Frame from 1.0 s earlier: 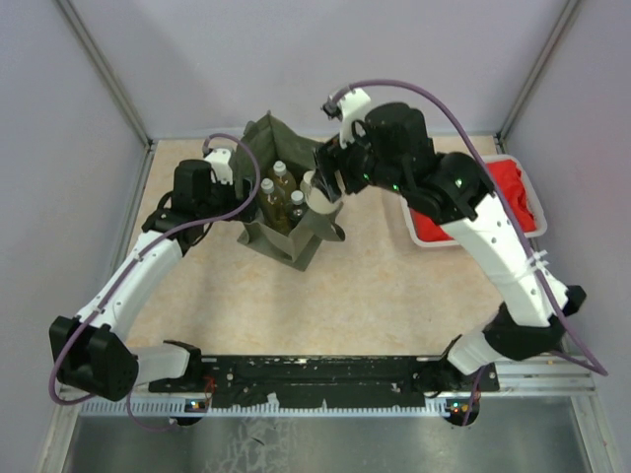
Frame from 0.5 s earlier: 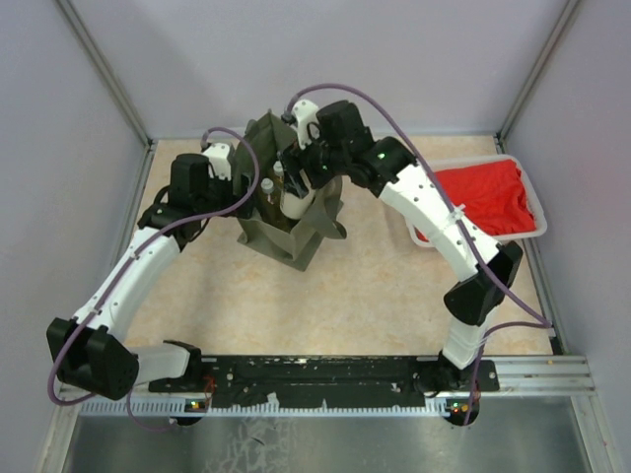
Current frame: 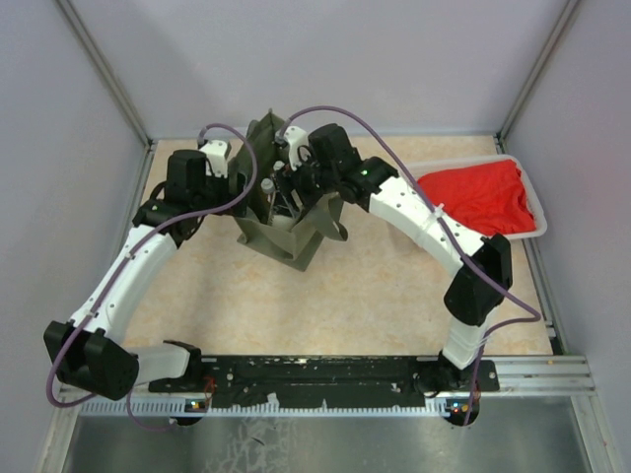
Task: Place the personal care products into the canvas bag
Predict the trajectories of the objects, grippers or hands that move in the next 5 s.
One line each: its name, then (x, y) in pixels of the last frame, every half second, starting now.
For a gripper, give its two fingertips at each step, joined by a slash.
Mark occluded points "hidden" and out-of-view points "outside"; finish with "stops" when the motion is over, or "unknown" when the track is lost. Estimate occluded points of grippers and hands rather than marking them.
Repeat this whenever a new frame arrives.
beige lotion bottle: (283, 216) (261, 219) (266, 225) (273, 229) (277, 228) (279, 226) hidden hidden (309, 201) (310, 177) (306, 162)
robot's right gripper: (274, 209)/(290, 194) (247, 216)/(262, 199) (255, 217)/(271, 200) (265, 225)/(281, 208) (270, 220)/(287, 204) (267, 221)/(283, 206) (275, 220)/(292, 204) (296, 223)/(315, 207) (296, 217)/(315, 201) (293, 141)/(315, 127) (288, 142)/(310, 128)

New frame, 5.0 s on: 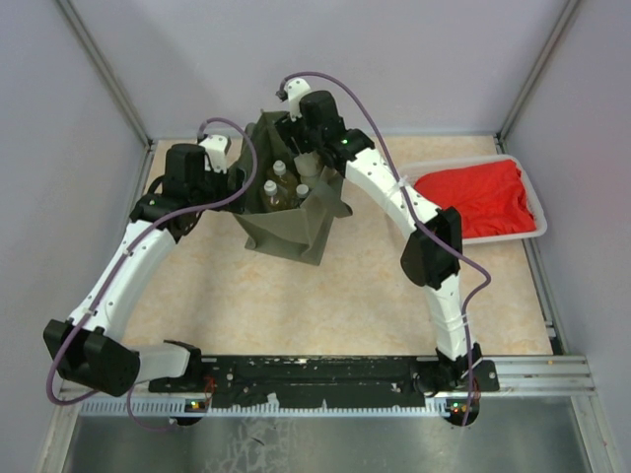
beige lotion bottle: (307, 162) (301, 163) (286, 179) (265, 193) (269, 199) (276, 204) hidden (285, 200) stops
amber bottle with white cap: (276, 203) (275, 204) (261, 212) hidden hidden hidden hidden hidden (255, 201) stops
amber bottle with white cap: (286, 183) (285, 184) (268, 195) hidden hidden (260, 200) (258, 201) (261, 198) stops
robot's left gripper: (210, 189)/(245, 196) (211, 188)/(245, 195) (211, 187)/(245, 194) (211, 187)/(245, 194) (211, 186)/(245, 194) (211, 187)/(245, 194) (211, 187)/(246, 194) (212, 184)/(247, 191) (207, 146)/(244, 155) (195, 203)/(232, 210) (208, 228)/(242, 233)
robot's right gripper: (289, 142)/(310, 128) (281, 142)/(301, 128) (261, 164)/(280, 148) (242, 174)/(260, 159) (248, 181)/(266, 166) (264, 193)/(281, 178) (264, 202)/(284, 180) (266, 186)/(292, 163) (316, 120)/(361, 99) (393, 205)/(435, 200) (394, 221)/(435, 217)

